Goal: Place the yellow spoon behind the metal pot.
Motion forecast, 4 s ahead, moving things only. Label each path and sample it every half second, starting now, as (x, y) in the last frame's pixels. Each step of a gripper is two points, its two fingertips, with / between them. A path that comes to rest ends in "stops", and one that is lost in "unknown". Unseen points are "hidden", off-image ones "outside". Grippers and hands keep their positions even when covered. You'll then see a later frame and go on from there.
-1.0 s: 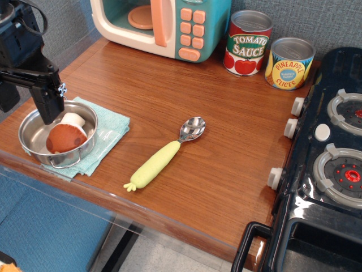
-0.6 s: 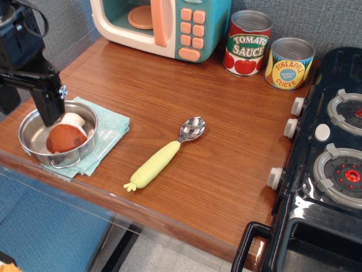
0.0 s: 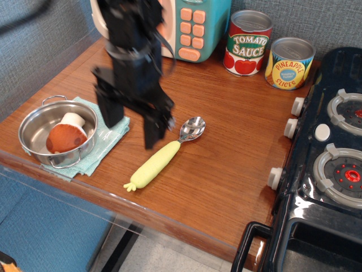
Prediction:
yellow-handled spoon: (165, 155) (164, 154) (163, 153) (163, 148) (162, 119) (97, 72) (57, 54) (72, 67) (88, 79)
black robot gripper: (112, 125)/(152, 146) (138, 156)/(173, 176) (145, 160)/(166, 173) (145, 155)/(161, 165) (143, 128)/(159, 137) (80, 78)/(96, 86) (39, 57)/(55, 65) (55, 71)/(71, 79) (71, 84)/(88, 93)

